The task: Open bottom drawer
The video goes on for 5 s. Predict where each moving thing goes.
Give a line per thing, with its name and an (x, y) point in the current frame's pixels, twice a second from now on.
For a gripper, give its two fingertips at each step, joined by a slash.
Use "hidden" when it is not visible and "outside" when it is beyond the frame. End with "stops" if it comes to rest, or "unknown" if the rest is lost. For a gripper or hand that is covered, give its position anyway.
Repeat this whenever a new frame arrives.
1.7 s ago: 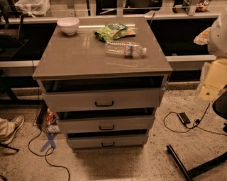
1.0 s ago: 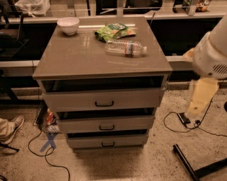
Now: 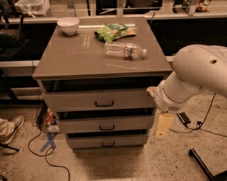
robot gripper with yellow fingers: (147, 89)/(159, 137) (143, 100)/(154, 144) (138, 107)/(149, 149) (134, 114)/(145, 153) (130, 120)/(141, 157) (130, 125)/(139, 160) (129, 131)/(136, 163) (128, 134)/(133, 164) (126, 135)/(132, 164) (128, 135)/(133, 163) (129, 134)/(133, 162)

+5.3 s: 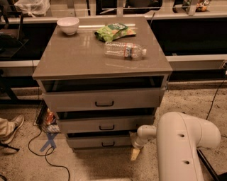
robot gripper with yellow fingers: (129, 133)/(133, 160) (131, 132)/(133, 158) (131, 132)/(132, 156) (130, 133)/(131, 153) (130, 134)/(130, 147) (129, 135)/(129, 143) (129, 137)/(129, 144) (129, 138)/(129, 145) (129, 138)/(129, 145) (129, 138)/(130, 147) (129, 138)/(130, 152)

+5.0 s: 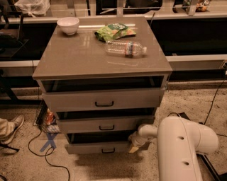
gray bottom drawer with black handle: (107, 144) (107, 144) (107, 144) (107, 144) (107, 146) (107, 149) (107, 151) stops
robot gripper with yellow fingers: (129, 138)/(130, 152) (130, 134)/(131, 157) (131, 132)/(132, 159) (131, 136)/(132, 154) (133, 141)/(133, 154) (134, 146)/(133, 157) (134, 150)/(133, 161) (134, 150)/(133, 161) (134, 150)/(133, 162) (133, 147)/(134, 172) (132, 147)/(134, 177)

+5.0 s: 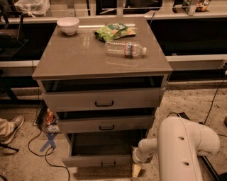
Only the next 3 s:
gray bottom drawer with black handle: (107, 151) (107, 154) (107, 156) (107, 158) (107, 161) stops
robot gripper with yellow fingers: (132, 147)/(134, 177) (131, 155)/(132, 175) (132, 161)/(132, 176) (133, 165)/(133, 178) (133, 169)/(134, 180) (136, 166)/(137, 180) (138, 163)/(140, 180)

